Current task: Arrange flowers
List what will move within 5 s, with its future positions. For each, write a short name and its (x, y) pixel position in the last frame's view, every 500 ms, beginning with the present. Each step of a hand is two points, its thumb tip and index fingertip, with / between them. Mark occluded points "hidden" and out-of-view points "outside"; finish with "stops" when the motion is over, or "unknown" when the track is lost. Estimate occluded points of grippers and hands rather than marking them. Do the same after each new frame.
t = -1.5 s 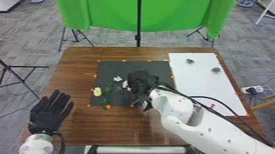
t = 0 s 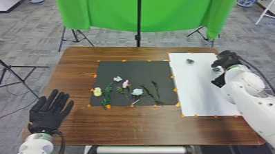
teal flower head: (216, 70) hidden (185, 75) (165, 77) (152, 80) (151, 82) stops
dark blue flower head: (190, 61) (190, 61) hidden (190, 61) hidden hidden hidden hidden hidden hidden (163, 85)
left hand: (43, 98)/(56, 90) (45, 97)/(57, 90) (46, 98)/(58, 91) (47, 98)/(59, 91) (47, 97)/(59, 90) (47, 97)/(59, 90) (47, 97)/(59, 90) (49, 97)/(61, 90) (51, 94)/(63, 87) stops
right hand: (218, 68)/(212, 66) (216, 72)/(211, 73) (198, 73)/(193, 73) (167, 75)/(162, 74) (158, 73)/(156, 70) (166, 67)/(167, 61) (174, 60)/(178, 51) (181, 66)/(185, 58) (190, 66)/(191, 62) (174, 80)/(170, 79) (162, 85)/(163, 76)

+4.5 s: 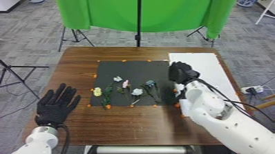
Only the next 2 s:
left hand: (51, 91)/(64, 84) (50, 92)/(63, 85) (46, 91)/(59, 83) (28, 85)/(48, 73) (25, 84)/(40, 74)
right hand: (174, 80)/(170, 79) (162, 85)/(163, 76) (171, 67)/(172, 56) (214, 56)/(198, 49) (217, 64)/(198, 57)

